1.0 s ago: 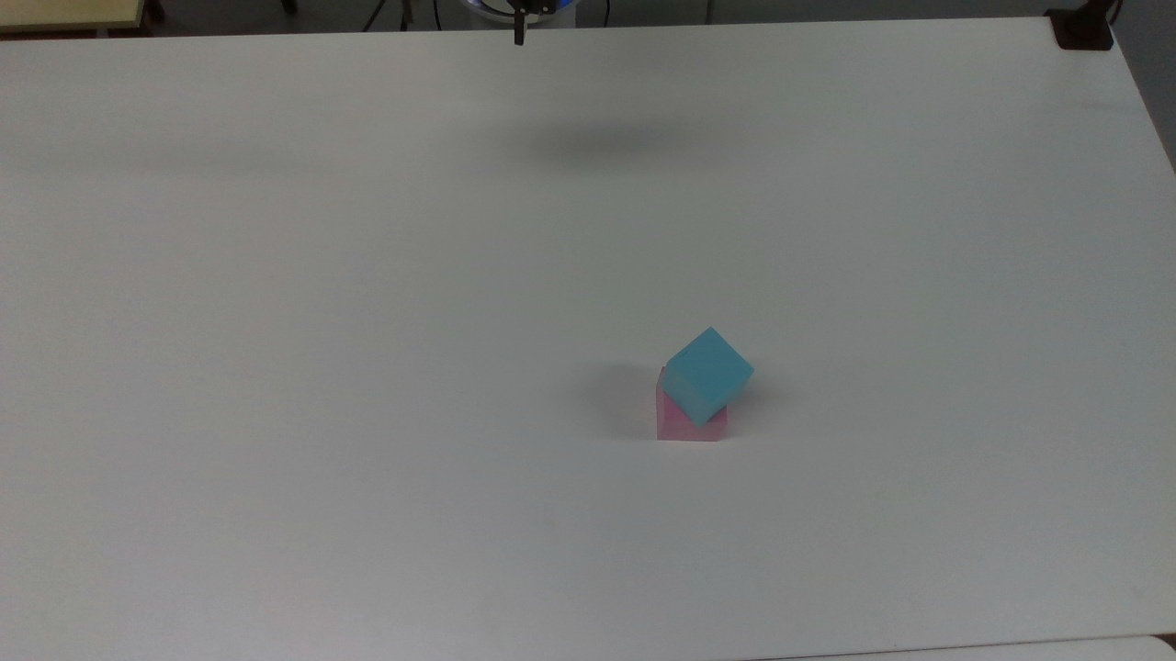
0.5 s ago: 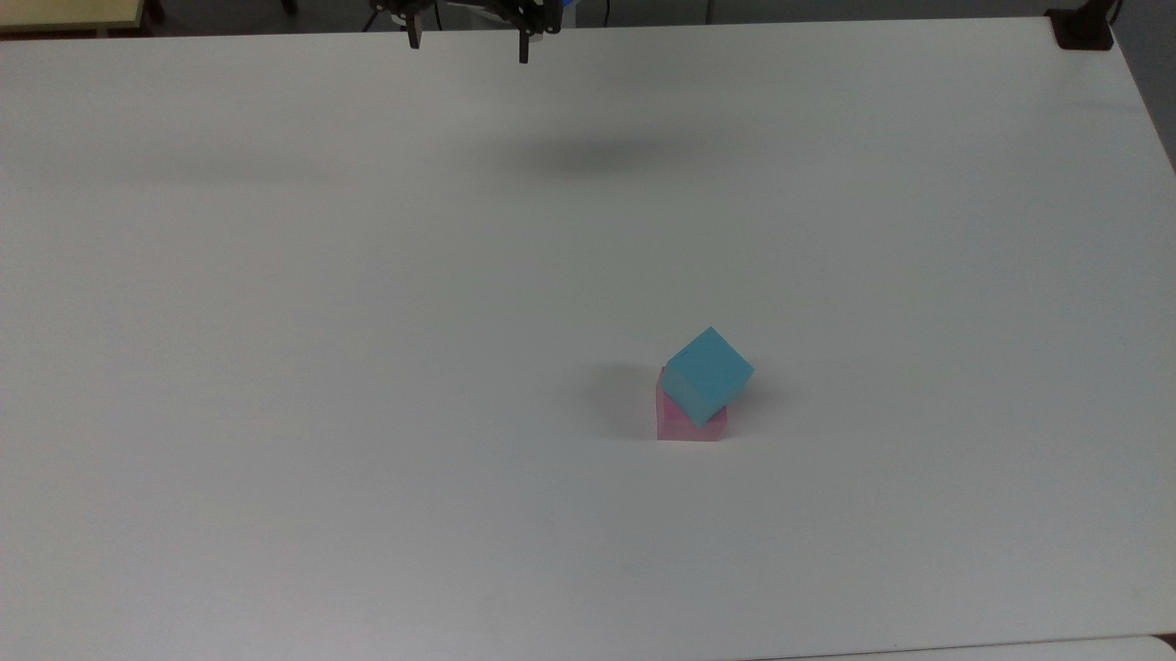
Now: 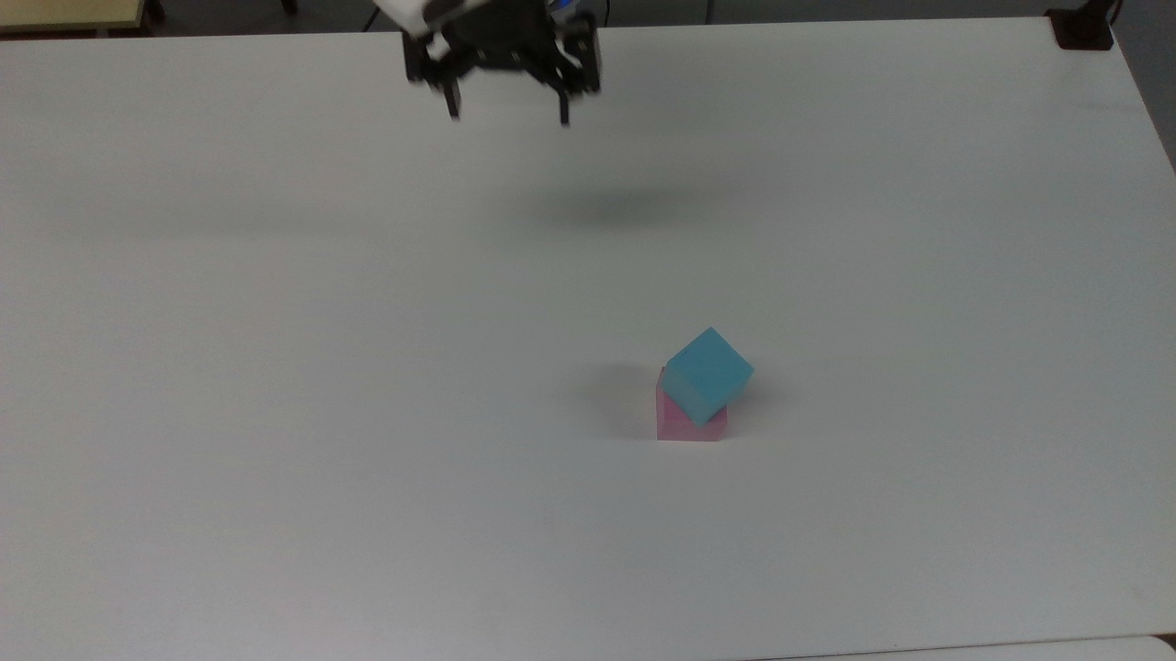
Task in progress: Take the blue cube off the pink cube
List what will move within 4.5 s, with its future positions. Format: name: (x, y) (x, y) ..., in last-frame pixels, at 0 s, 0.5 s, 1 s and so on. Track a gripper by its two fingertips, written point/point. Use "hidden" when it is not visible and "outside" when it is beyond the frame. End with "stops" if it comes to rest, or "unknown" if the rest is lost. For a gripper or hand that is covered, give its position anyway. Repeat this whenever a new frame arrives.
blue cube: (707, 376) (707, 376) (707, 376) (707, 379) (701, 330) (692, 210) (690, 198) (683, 219) stops
gripper: (461, 112)/(561, 118) (567, 299)/(666, 293) (653, 361)/(739, 342) (666, 380)/(744, 360) (675, 362)/(729, 350) (659, 190)/(712, 183) (666, 185)/(714, 185) (654, 220)/(700, 219) (639, 211)/(713, 215) (605, 183)/(687, 189)

